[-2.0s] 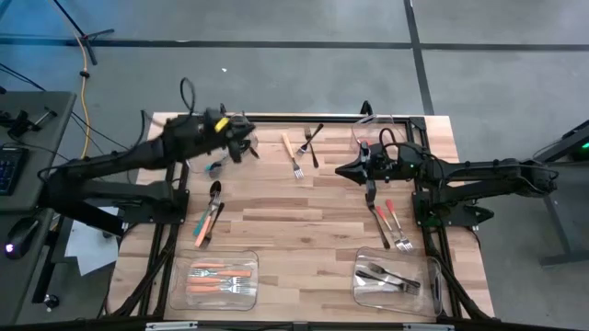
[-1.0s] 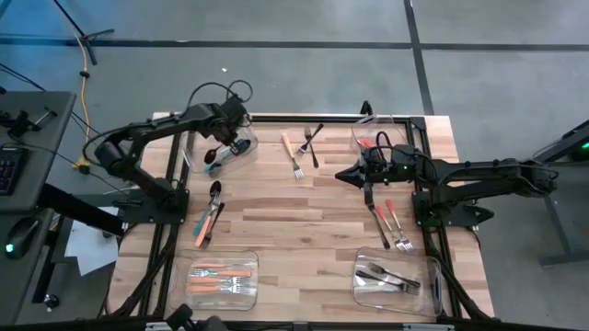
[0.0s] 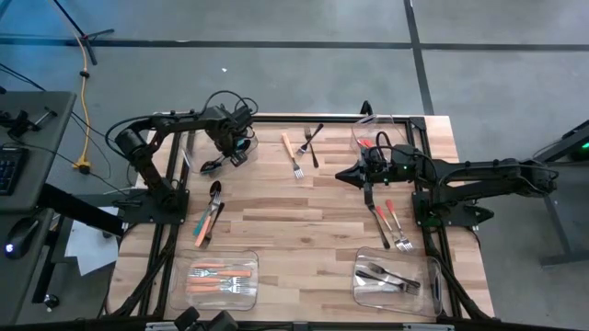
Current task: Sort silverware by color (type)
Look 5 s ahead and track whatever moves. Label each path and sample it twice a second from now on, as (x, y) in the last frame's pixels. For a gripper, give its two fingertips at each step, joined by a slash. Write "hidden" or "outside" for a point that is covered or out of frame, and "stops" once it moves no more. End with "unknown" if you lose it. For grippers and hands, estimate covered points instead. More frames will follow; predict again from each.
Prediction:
robot's left gripper: (227, 154)/(228, 154) (227, 153)/(228, 154) (226, 152)/(230, 157) (225, 152)/(230, 157) (230, 130)/(235, 136) (227, 97)/(234, 103) (243, 110)/(247, 115) (268, 142)/(269, 150) (266, 158)/(267, 166) (266, 159)/(267, 165) (268, 166)/(268, 166)

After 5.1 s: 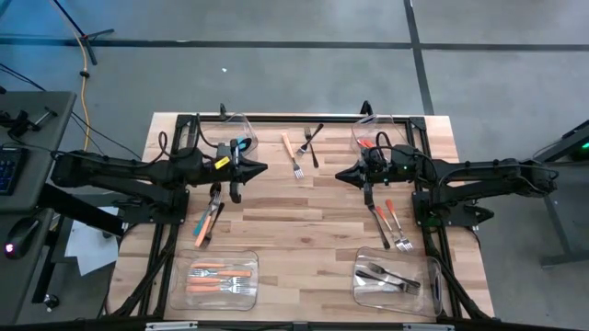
black fork: (377, 221) (377, 221) (377, 221) (377, 221) (377, 221) (377, 221) (377, 221) (377, 221) (378, 220) (373, 218) (362, 216)
robot's right gripper: (335, 176)/(335, 176) (335, 173)/(335, 172) (335, 173)/(337, 165) (335, 174)/(337, 166) (357, 191)/(362, 187) (375, 218)/(382, 215) (375, 219)/(381, 217) (373, 220)/(379, 218) (376, 220)/(380, 219) (378, 218)/(378, 218) (362, 215)/(362, 215)

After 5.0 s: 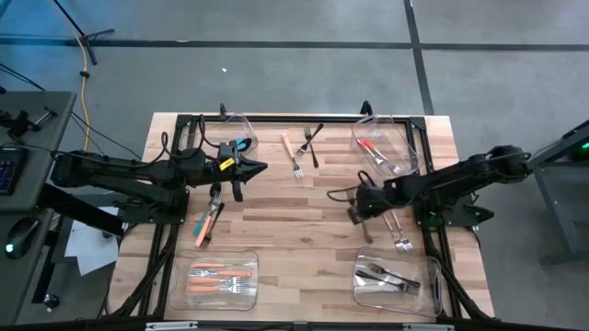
black fork: (361, 216) (324, 196) (301, 172) (296, 166) (298, 170) (317, 197) (371, 259) (393, 279) (398, 287) (393, 286) (389, 284)
robot's right gripper: (359, 214)/(359, 214) (318, 190)/(318, 190) (300, 170)/(300, 170) (296, 167)/(296, 167) (296, 167)/(296, 167) (312, 197)/(312, 197) (370, 262)/(370, 262) (389, 273)/(389, 273) (394, 293)/(394, 293) (386, 281)/(386, 281) (385, 280)/(385, 279)

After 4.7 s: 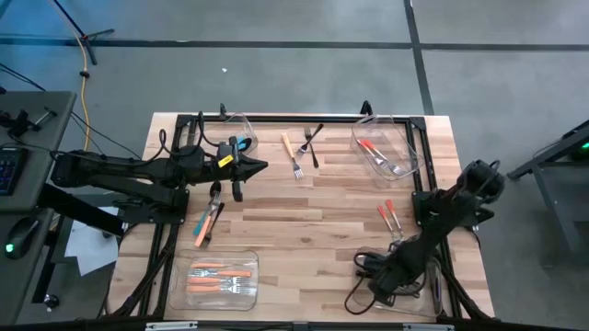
robot's right gripper: (386, 281)/(386, 281) (385, 280)/(386, 279) (384, 284)/(386, 277) (387, 287)/(389, 276) (358, 221)/(362, 211) (313, 197)/(314, 188) (302, 169)/(303, 160) (303, 169)/(303, 162) (303, 168)/(303, 168) stops

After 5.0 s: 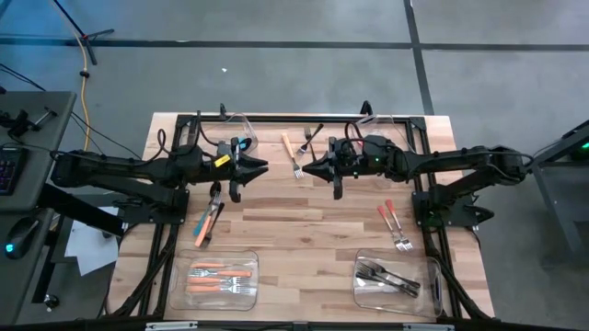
black fork: (213, 226) (213, 226) (213, 226) (213, 226) (213, 226) (213, 226) (213, 226) (213, 226) (231, 217) (250, 208) (269, 200)
robot's left gripper: (268, 164)/(268, 168) (268, 159)/(269, 171) (259, 159)/(262, 168) (216, 196)/(224, 203) (210, 218)/(219, 224) (213, 218)/(222, 223) (214, 216)/(222, 222) (214, 217)/(223, 223) (220, 221)/(222, 222) (230, 222)/(231, 222) (272, 194)/(272, 194)

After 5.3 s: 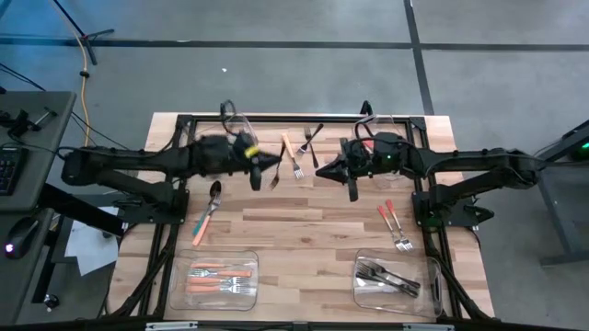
black fork: (278, 166) (286, 164) (292, 165) (295, 165) (298, 165) (303, 165) (303, 166) (305, 167) (315, 165) (344, 158) (347, 159)
robot's left gripper: (280, 160)/(280, 160) (292, 155)/(292, 155) (295, 157)/(295, 157) (295, 157)/(295, 157) (299, 157)/(299, 157) (304, 158)/(304, 158) (304, 158)/(304, 158) (303, 156)/(304, 161) (291, 165)/(291, 174) (277, 163)/(276, 170) (261, 161)/(261, 161)
robot's right gripper: (316, 173)/(316, 173) (314, 171)/(314, 171) (314, 167)/(314, 167) (312, 168)/(312, 168) (299, 171)/(300, 162) (298, 171)/(299, 164) (299, 167)/(299, 167) (299, 167)/(299, 167) (310, 165)/(310, 165) (343, 161)/(343, 161) (343, 161)/(343, 161)

